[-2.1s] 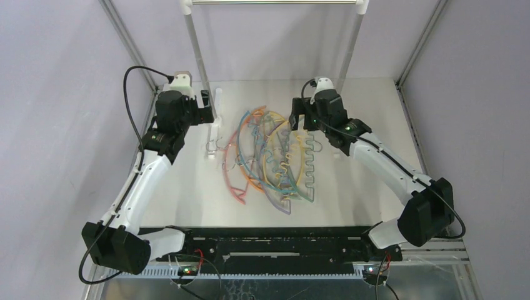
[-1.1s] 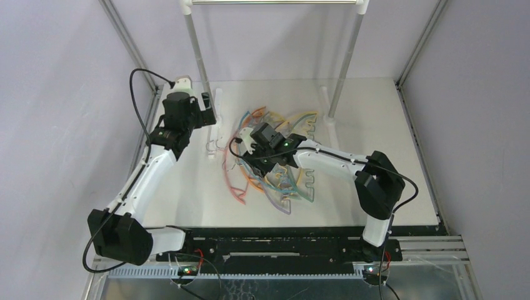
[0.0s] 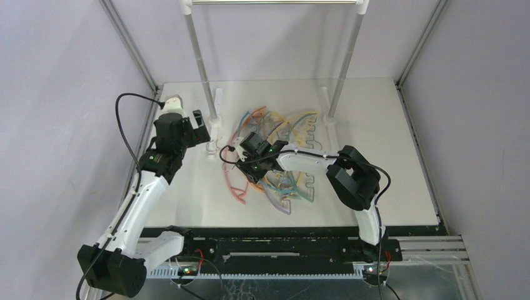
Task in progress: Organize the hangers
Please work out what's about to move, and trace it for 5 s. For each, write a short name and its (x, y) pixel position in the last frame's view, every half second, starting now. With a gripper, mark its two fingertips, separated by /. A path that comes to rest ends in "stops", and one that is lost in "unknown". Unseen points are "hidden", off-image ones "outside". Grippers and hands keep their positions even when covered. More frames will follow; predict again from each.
blue wavy hanger: (259, 155) (262, 146) (268, 104) (270, 55) (271, 48) (275, 46) (285, 47) (288, 53) (289, 55) (284, 53) (282, 53)
robot's left gripper: (180, 134)/(205, 128) (180, 135)/(205, 130) (178, 134)/(202, 128) (175, 135)/(200, 129) (175, 138)/(200, 131) (175, 138)/(200, 132) (177, 139)/(202, 133) (178, 138)/(203, 131) (183, 137)/(207, 130) (183, 141)/(207, 134) (183, 145)/(207, 139)
robot's right gripper: (250, 180)/(256, 173) (257, 173)/(257, 173) (263, 104)/(263, 104) (260, 53)/(260, 53) (267, 35)/(267, 35) (268, 39)/(268, 39) (275, 53)/(281, 66) (301, 74)/(316, 83) (281, 172)/(299, 163) (269, 175)/(284, 166) (254, 165)/(265, 159)

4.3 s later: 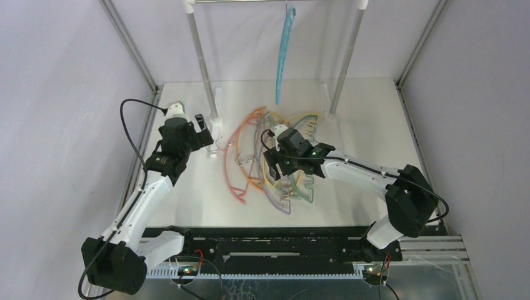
yellow wavy hanger: (286, 145) (286, 145) (286, 145) (285, 144) (278, 141) (259, 137) (232, 128) (227, 121) (232, 115) (231, 101) (231, 74)
robot's left gripper: (185, 139)/(208, 132) (183, 145)/(207, 138) (181, 148)/(205, 142) (181, 151)/(205, 145) (180, 152)/(204, 146) (179, 153)/(203, 147) (178, 153)/(202, 146) (177, 154)/(201, 147) (176, 155)/(200, 149) stops
robot's right gripper: (271, 174)/(287, 165) (261, 174)/(276, 165) (256, 162)/(265, 158) (260, 161)/(269, 157) (262, 163)/(268, 160) (260, 162)/(260, 162) (223, 151)/(223, 151) (220, 135)/(220, 135) (235, 134)/(235, 134) (225, 119)/(225, 119) (217, 83)/(217, 83)

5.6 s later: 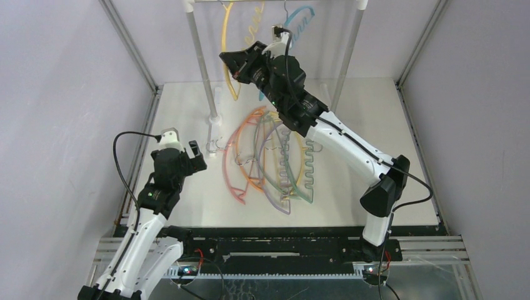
yellow wavy hanger: (241, 46) (248, 47) (240, 52) (245, 51) (235, 51) (241, 53) (253, 53) stops
green wavy hanger: (301, 157) (301, 157) (301, 157) (301, 157) (301, 157) (301, 157) (302, 156) (294, 150) (254, 147) (236, 99) (228, 62)
robot's right gripper: (223, 55)/(223, 55) (232, 55)/(232, 55) (235, 66)/(248, 72) (241, 116)/(259, 111) (274, 180)/(289, 173) (288, 176)/(298, 173) (290, 179)/(293, 178) (288, 171)/(288, 171) (251, 166)/(251, 166) (234, 126)/(234, 126) (218, 78)/(218, 78)

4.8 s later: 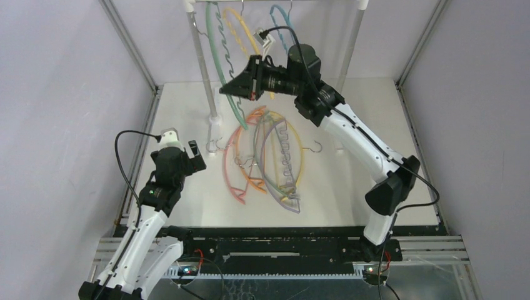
blue wavy hanger: (287, 52) (288, 52) (289, 52) (299, 54) (325, 53) (342, 54) (348, 50) (348, 53) (349, 52) (343, 52) (341, 53)
yellow wavy hanger: (250, 51) (250, 50) (250, 51) (271, 51) (305, 51) (329, 53) (333, 49) (334, 55) (334, 54) (329, 52) (328, 52)
green wavy hanger: (225, 65) (233, 55) (240, 51) (263, 55) (293, 56) (313, 57) (316, 52) stops
robot's right gripper: (222, 88)/(222, 88) (224, 68)/(224, 68) (228, 55)/(228, 55) (250, 60)/(250, 60) (283, 55)/(283, 55) (309, 61)/(309, 61) (311, 59)/(321, 68) (309, 66)/(325, 70) (263, 106)/(281, 98) (254, 174)/(262, 168) (262, 198)/(269, 192)

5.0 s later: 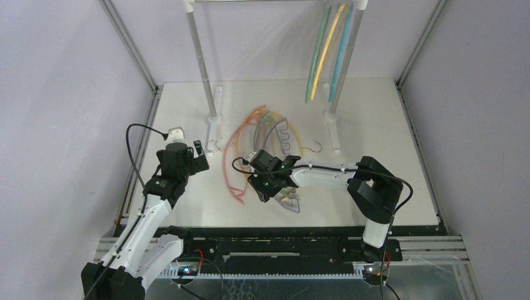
yellow wavy hanger: (328, 52) (331, 52) (333, 52) (333, 52) (334, 52) (334, 52) (336, 52) (338, 51) (340, 51) stops
green wavy hanger: (318, 54) (317, 53) (316, 52) (317, 52) (319, 52) (322, 52) (324, 52) (327, 51) (332, 51) stops
purple wavy hanger: (280, 166) (280, 166) (280, 166) (274, 147) (256, 97) (249, 61) (265, 44) (284, 44) (296, 48) (308, 53) (309, 52)
robot's left gripper: (178, 164)/(202, 158) (178, 164)/(202, 158) (178, 165)/(202, 159) (177, 165)/(201, 158) (176, 164)/(200, 157) (175, 163)/(199, 156) (176, 163)/(200, 156) (176, 163)/(200, 156) (176, 163)/(200, 156) (176, 163)/(200, 156) (194, 164)/(216, 156)
robot's right gripper: (262, 198)/(269, 192) (265, 191)/(274, 183) (272, 199)/(279, 193) (275, 192)/(275, 192) (243, 125)/(243, 125) (230, 80)/(230, 80) (239, 63)/(239, 63) (263, 61)/(263, 61) (287, 55)/(291, 59) (293, 61)/(307, 70) (303, 99)/(328, 97)

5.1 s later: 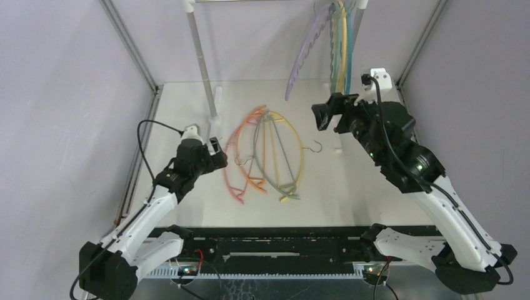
pale green plain hanger: (272, 157) (272, 157) (272, 157) (272, 157) (272, 157) (272, 155) (262, 147) (251, 119) (243, 67) (237, 44) (241, 36)
robot's left gripper: (204, 162)/(226, 156) (245, 154)/(263, 147) (265, 176)/(280, 168) (263, 184)/(275, 175) (268, 186)/(276, 179) (271, 185)/(271, 185) (250, 173)/(250, 173) (224, 137)/(224, 137) (207, 95)/(207, 95) (192, 63)/(192, 63) (197, 59)/(197, 59)
robot's right gripper: (313, 106)/(340, 103) (319, 121)/(347, 115) (327, 136)/(353, 131) (326, 145)/(350, 140) (327, 151)/(352, 146) (329, 155)/(353, 151) (329, 156)/(353, 153) (317, 151)/(340, 147) (315, 145)/(337, 141) stops

